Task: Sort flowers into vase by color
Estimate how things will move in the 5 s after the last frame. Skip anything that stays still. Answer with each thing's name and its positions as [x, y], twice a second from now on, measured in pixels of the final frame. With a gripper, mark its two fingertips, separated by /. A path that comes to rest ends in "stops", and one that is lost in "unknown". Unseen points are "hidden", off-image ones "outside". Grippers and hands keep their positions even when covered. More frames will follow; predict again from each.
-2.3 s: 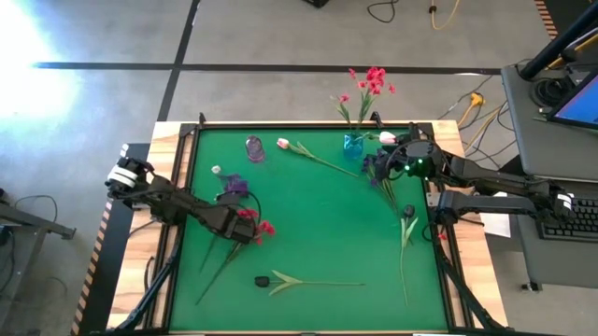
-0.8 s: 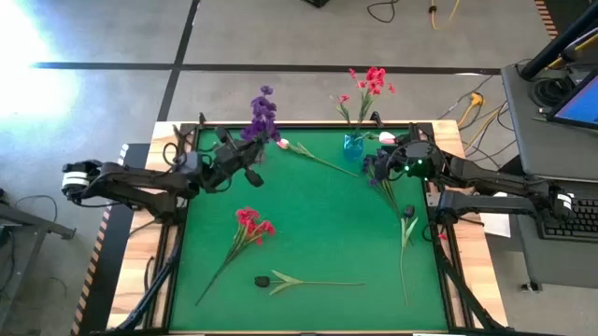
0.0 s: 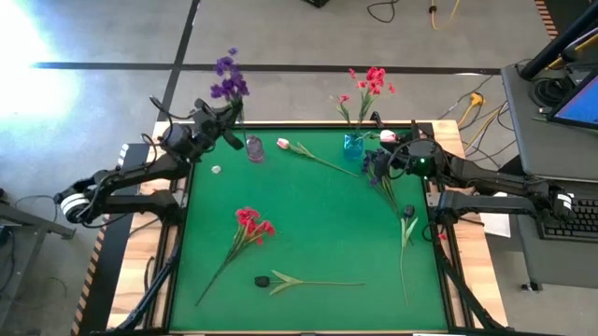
purple flower sprig: [233, 90] [238, 84] [237, 86] [245, 97] [253, 109] stops
pink tulip: [376, 138] [376, 138] [376, 138] [376, 138] [376, 138] [374, 139] [363, 140] [373, 138] stops
robot's left gripper: [241, 103]/[241, 103] [246, 95]/[246, 95] [246, 96]/[246, 96] [249, 100]/[251, 102] [252, 107]/[256, 111] [242, 126]/[249, 133] [234, 145]/[241, 151] [236, 154]/[241, 162] [236, 161]/[241, 168] [247, 169]/[250, 176] [251, 170]/[255, 177]
robot's right gripper: [366, 150]/[379, 143] [366, 150]/[379, 143] [366, 151]/[379, 143] [366, 151]/[379, 143] [365, 151]/[378, 143] [363, 155]/[374, 147] [354, 182]/[362, 178] [380, 214]/[397, 206] [395, 241]/[415, 234] [399, 251]/[418, 244] [398, 251]/[414, 246]

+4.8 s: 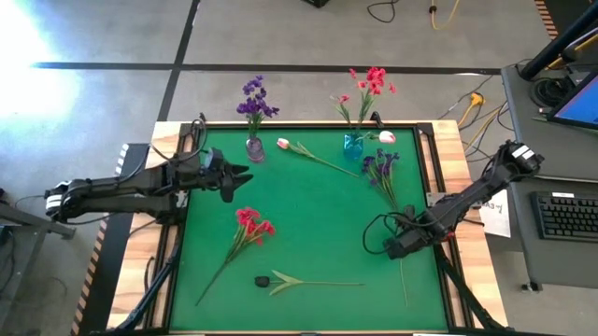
black tulip: [407, 243] [407, 243] [390, 237] [372, 231] [354, 225] [325, 214] [310, 206] [311, 205] [311, 200] [307, 189] [267, 139]
robot's left gripper: [249, 169]/[253, 176] [253, 170]/[257, 177] [254, 170]/[259, 177] [259, 170]/[263, 178] [274, 189]/[273, 201] [297, 191]/[297, 206] [306, 199]/[304, 217] [309, 200]/[306, 218] [311, 203]/[311, 207] [309, 196]/[309, 196] [271, 137]/[271, 138]
robot's right gripper: [397, 254]/[416, 247] [400, 248]/[407, 246] [406, 255]/[406, 255] [400, 263]/[401, 263] [356, 239]/[356, 239] [309, 214]/[309, 214] [302, 211]/[302, 211] [303, 209]/[303, 209] [302, 208]/[302, 208] [305, 210]/[306, 195] [311, 206]/[313, 186]

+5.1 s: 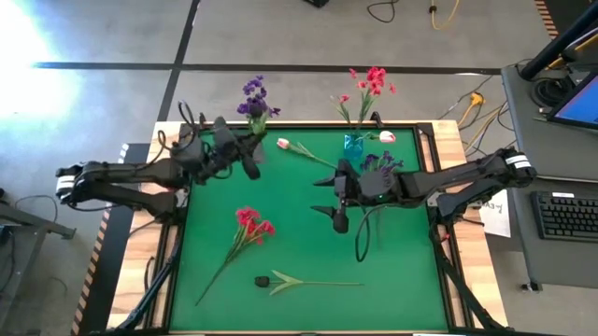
black tulip: [257, 127] [253, 117] [248, 106] [245, 100] [244, 99] [243, 98] [243, 100] [243, 102] [243, 105] stops
robot's left gripper: [265, 130]/[265, 130] [248, 104]/[248, 104] [249, 100]/[249, 100] [250, 101]/[250, 101] [248, 103]/[250, 104] [243, 106]/[251, 111] [246, 104]/[247, 105] [247, 107]/[247, 107] [245, 113]/[245, 113] stops

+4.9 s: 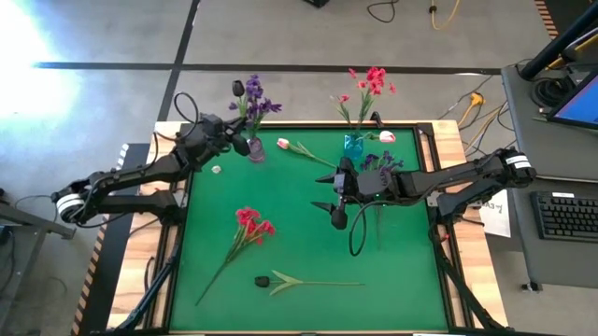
black tulip: [243, 110] [241, 108] [237, 107] [235, 106] [240, 109] [243, 113] [242, 117] [241, 121] stops
robot's left gripper: [245, 118]/[245, 118] [243, 116]/[243, 116] [239, 114]/[239, 114] [238, 116]/[238, 116] [241, 115]/[241, 115] [248, 120]/[248, 120] [246, 125]/[248, 126] [240, 128]/[250, 136] [242, 149]/[252, 157] [250, 162]/[257, 172] [254, 166]/[260, 177]
robot's right gripper: [312, 201]/[315, 182] [312, 201]/[315, 182] [312, 201]/[315, 182] [312, 201]/[315, 182] [312, 200]/[316, 180] [312, 200]/[316, 180] [312, 200]/[316, 180] [312, 200]/[316, 180] [323, 195]/[330, 180] [360, 202]/[372, 191] [373, 208]/[389, 198]

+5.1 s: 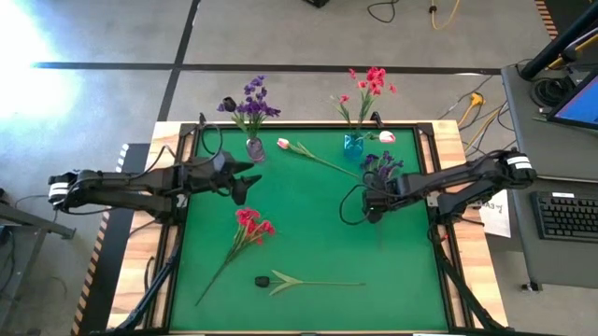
purple flower sprig: [380, 187] [380, 187] [380, 187] [365, 189] [349, 193] [323, 190] [298, 180] [292, 174] [287, 163] [270, 141] [253, 119]
robot's left gripper: [255, 166]/[261, 176] [261, 162]/[267, 173] [262, 159]/[268, 170] [262, 159]/[269, 170] [262, 159]/[269, 170] [270, 164]/[274, 177] [295, 175]/[295, 191] [317, 182]/[314, 199] [317, 184]/[317, 189] [314, 181]/[314, 181] [273, 132]/[273, 132]
robot's right gripper: [376, 208]/[392, 199] [372, 211]/[387, 203] [375, 210]/[383, 206] [383, 212]/[383, 212] [385, 222]/[385, 222] [342, 210]/[342, 210] [314, 201]/[314, 201] [310, 192]/[310, 191] [309, 192]/[309, 190] [311, 192]/[312, 180] [315, 188]/[319, 173]

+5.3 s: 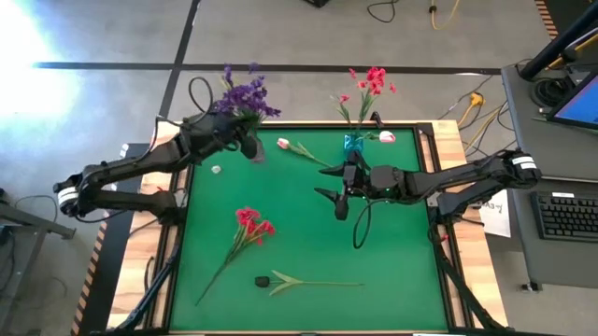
purple flower sprig: [243, 105] [244, 106] [244, 106] [245, 107] [244, 110] [243, 114] [243, 116] [243, 119] stops
robot's left gripper: [256, 116]/[256, 116] [254, 113]/[254, 113] [254, 115]/[254, 115] [254, 119]/[254, 119] [254, 122]/[254, 122] [254, 126]/[254, 126] [253, 129]/[253, 129] stops

